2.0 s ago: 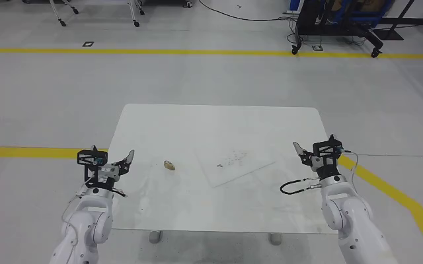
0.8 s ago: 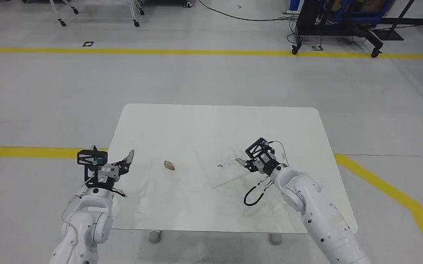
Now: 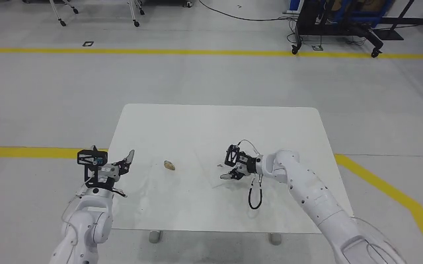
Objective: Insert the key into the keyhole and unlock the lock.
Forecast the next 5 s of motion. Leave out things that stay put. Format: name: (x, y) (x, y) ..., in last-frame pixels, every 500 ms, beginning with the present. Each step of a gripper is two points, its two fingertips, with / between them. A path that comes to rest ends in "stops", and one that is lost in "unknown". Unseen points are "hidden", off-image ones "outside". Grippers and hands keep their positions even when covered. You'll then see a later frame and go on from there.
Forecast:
small silver key: (220, 166) (220, 166) hidden hidden hidden (215, 159) (218, 155) (221, 151) (223, 152) (217, 143) (210, 148)
robot's left gripper: (94, 147)/(137, 152) (94, 147)/(137, 152) (94, 147)/(137, 152) (96, 148)/(138, 152) (145, 148)/(177, 169) (176, 144)/(203, 166) (180, 145)/(208, 163) (166, 126)/(198, 142) (149, 131)/(182, 140) (188, 152)/(187, 140) (198, 153)/(203, 154)
robot's right gripper: (221, 180)/(229, 152) (218, 166)/(218, 165) (212, 161)/(212, 161) (214, 156)/(214, 156) (213, 159)/(213, 159) (215, 160)/(215, 160) (216, 157)/(216, 156) (224, 148)/(224, 148) (223, 150)/(224, 149) (217, 138)/(217, 138) (215, 144)/(215, 144)

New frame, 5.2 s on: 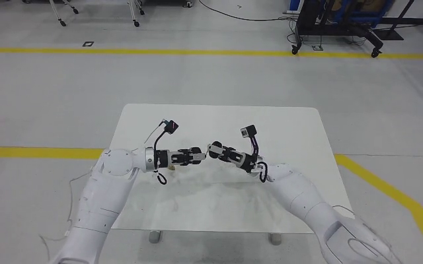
small silver key: (208, 151) (204, 152) (203, 150) (202, 148) (201, 148) (200, 153) (200, 161) (200, 165) (204, 163) (218, 151) (223, 149)
robot's left gripper: (202, 155)/(206, 156) (202, 154)/(206, 155) (203, 154)/(203, 154) (200, 150)/(200, 150) (196, 145)/(196, 145) (196, 161)/(196, 161) (198, 163)/(198, 163) (199, 165)/(199, 165) (199, 164)/(199, 164) (165, 145)/(182, 152) (149, 139)/(172, 153)
robot's right gripper: (209, 147)/(209, 147) (203, 149)/(203, 149) (204, 148)/(204, 148) (204, 148)/(204, 148) (207, 151)/(203, 151) (209, 157)/(205, 159) (204, 165)/(203, 165) (201, 165)/(200, 166) (201, 164)/(201, 164) (227, 148)/(227, 148) (233, 146)/(233, 146)

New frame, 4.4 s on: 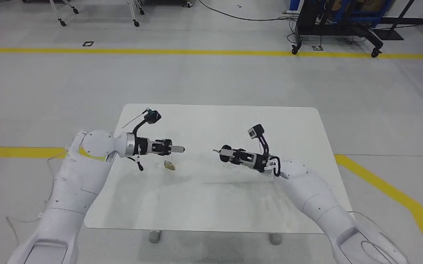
brass padlock: (169, 165) (169, 165) (169, 165) (171, 164) (176, 160) (181, 157) (189, 150) (200, 142) (204, 142) (207, 141) (202, 140)
small silver key: (217, 151) (222, 149) (227, 147) (231, 146) (231, 146) (231, 146) (231, 146) (229, 144) (222, 132) (215, 121) (210, 122)
robot's left gripper: (171, 147)/(184, 149) (154, 141)/(177, 150) (155, 146)/(169, 173) (165, 156)/(170, 168) (170, 164)/(170, 165) (173, 159)/(173, 159) (195, 146)/(196, 146) (200, 141)/(200, 141) (203, 142)/(203, 142) (207, 141)/(207, 141) (208, 141)/(208, 140)
robot's right gripper: (220, 151)/(219, 151) (233, 146)/(233, 146) (233, 146)/(233, 146) (233, 146)/(233, 146) (233, 146)/(233, 146) (233, 146)/(233, 146) (233, 146)/(233, 146) (233, 146)/(233, 146) (217, 135)/(217, 135) (214, 123)/(214, 124) (215, 120)/(215, 120)

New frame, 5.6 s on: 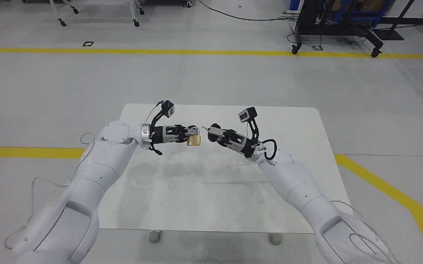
brass padlock: (194, 137) (199, 137) (203, 135) (200, 140) (200, 142) (201, 144) (202, 145) stops
small silver key: (205, 128) (208, 130) (215, 133) (215, 129) hidden hidden (205, 150) stops
robot's left gripper: (200, 132)/(200, 132) (206, 134)/(206, 133) (209, 132)/(209, 131) (205, 138)/(205, 138) (205, 136)/(205, 135) (207, 142)/(207, 142) stops
robot's right gripper: (208, 129)/(208, 129) (212, 131)/(212, 131) (218, 135)/(218, 135) (216, 132)/(216, 132) (210, 143)/(210, 143) (210, 149)/(210, 149) stops

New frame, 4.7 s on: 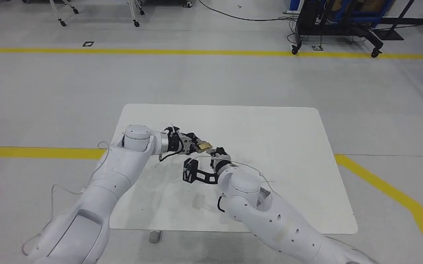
brass padlock: (204, 145) (204, 146) (205, 147) (205, 147) (206, 146) (207, 146) (206, 138) (209, 140) (206, 135) (204, 131) (204, 130)
small silver key: (206, 150) (207, 151) (208, 153) (209, 153) (209, 152) (211, 151) (210, 143) (213, 147) (211, 142) (209, 138) (208, 137)
robot's left gripper: (207, 144)/(207, 143) (207, 144)/(207, 144) (208, 145)/(208, 145) (208, 145)/(208, 145) (210, 146)/(210, 146) (209, 145)/(209, 144) (208, 135)/(208, 135) (212, 137)/(212, 137) (211, 132)/(211, 132) (205, 124)/(205, 123) (206, 126)/(206, 125)
robot's right gripper: (212, 150)/(212, 150) (212, 151)/(212, 151) (212, 151)/(212, 151) (211, 151)/(211, 150) (211, 149)/(211, 148) (210, 155)/(212, 147) (214, 162)/(214, 161) (212, 151)/(212, 151) (213, 149)/(213, 149) (213, 154)/(231, 126) (206, 143)/(216, 129)

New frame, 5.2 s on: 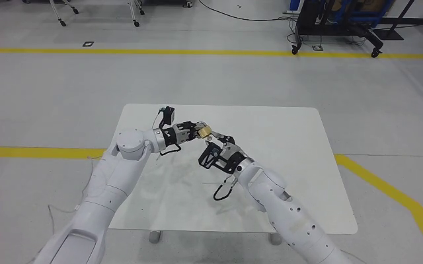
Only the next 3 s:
brass padlock: (204, 130) (205, 131) (207, 131) (209, 136) (214, 148) (220, 157) (218, 158)
small silver key: (208, 137) (210, 137) (213, 137) (214, 143) (219, 156) (224, 164) (220, 166)
robot's left gripper: (206, 126)/(206, 126) (206, 126)/(206, 126) (208, 126)/(208, 126) (208, 128)/(208, 127) (217, 143)/(217, 143) (217, 154)/(218, 154) (205, 148)/(228, 141)
robot's right gripper: (205, 141)/(214, 130) (209, 136)/(210, 136) (214, 136)/(214, 136) (212, 144)/(221, 132) (244, 146)/(276, 124) stops

